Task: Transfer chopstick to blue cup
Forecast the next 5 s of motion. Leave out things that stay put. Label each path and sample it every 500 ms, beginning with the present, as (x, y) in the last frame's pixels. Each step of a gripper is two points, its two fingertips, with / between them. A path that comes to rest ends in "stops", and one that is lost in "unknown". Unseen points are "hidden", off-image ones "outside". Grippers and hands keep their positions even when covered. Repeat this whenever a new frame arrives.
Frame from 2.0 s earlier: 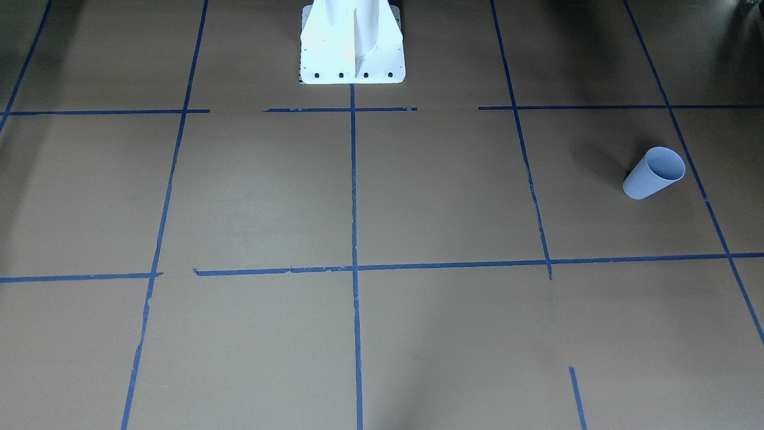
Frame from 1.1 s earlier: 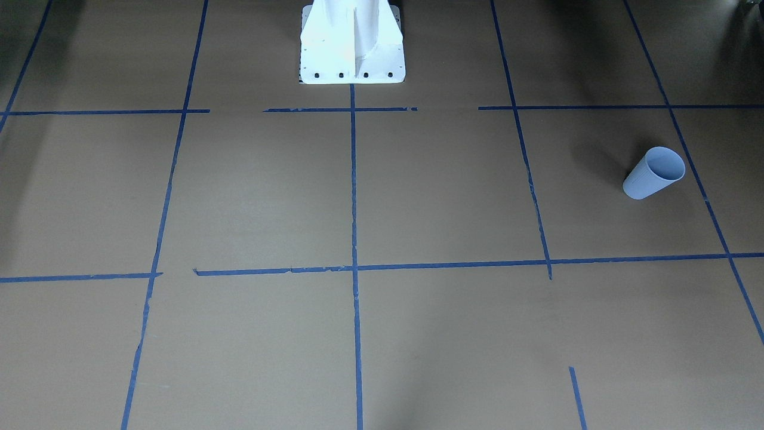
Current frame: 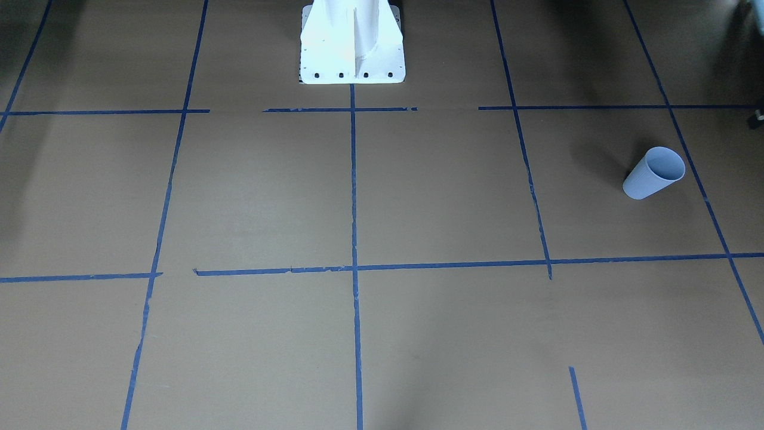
blue cup: (653, 173) (653, 173) (653, 173) (607, 172) (510, 170) (412, 169) (380, 173) (352, 178) stops
robot's left gripper: outside/(722, 138) (730, 152)/(690, 151) (703, 165)/(666, 164) (674, 173)/(663, 172) (561, 166)/(559, 166) (413, 165)/(411, 166) (377, 170)/(375, 171) (374, 169)/(369, 169) (384, 151)/(349, 150) (421, 138)/(378, 135) (472, 137)/(431, 136)

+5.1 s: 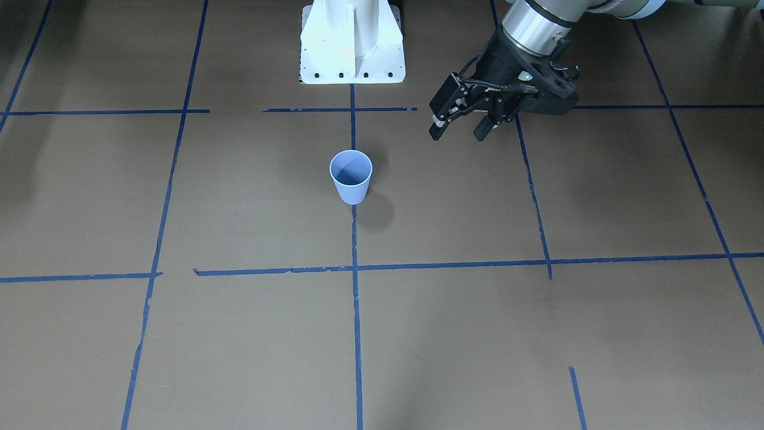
robot's left gripper: (475, 138)/(435, 137) (482, 138)/(442, 137) (483, 139)/(443, 139) (483, 140)/(443, 140) (483, 140)/(443, 140) (483, 140)/(443, 140) (483, 140)/(443, 140) (483, 141)/(443, 142) (484, 142)/(444, 143) (486, 144)/(446, 145) (502, 149)/(464, 152)
robot's right gripper: outside outside outside outside outside outside outside outside outside outside (148, 97)/(145, 96)

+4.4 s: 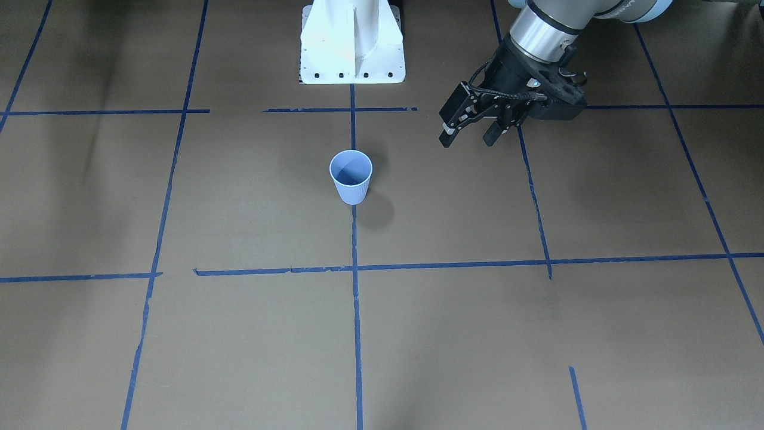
pink chopstick: hidden hidden hidden (337, 145) (343, 145) (352, 147) (369, 150) stops
robot's left gripper: (485, 143)/(445, 144) (496, 147)/(457, 149) (514, 153)/(476, 158) (515, 156)/(478, 161) (515, 155)/(477, 161) (516, 156)/(478, 161) (529, 156)/(491, 161) (607, 166)/(562, 166) (725, 169)/(670, 164) outside/(763, 151) outside
robot's right gripper: outside (97, 101)/(94, 101) (254, 89)/(250, 89) (330, 97)/(326, 96) (340, 95)/(337, 94) (351, 107)/(334, 100) (310, 134)/(274, 122) (174, 192)/(134, 188) (21, 207)/outside outside outside

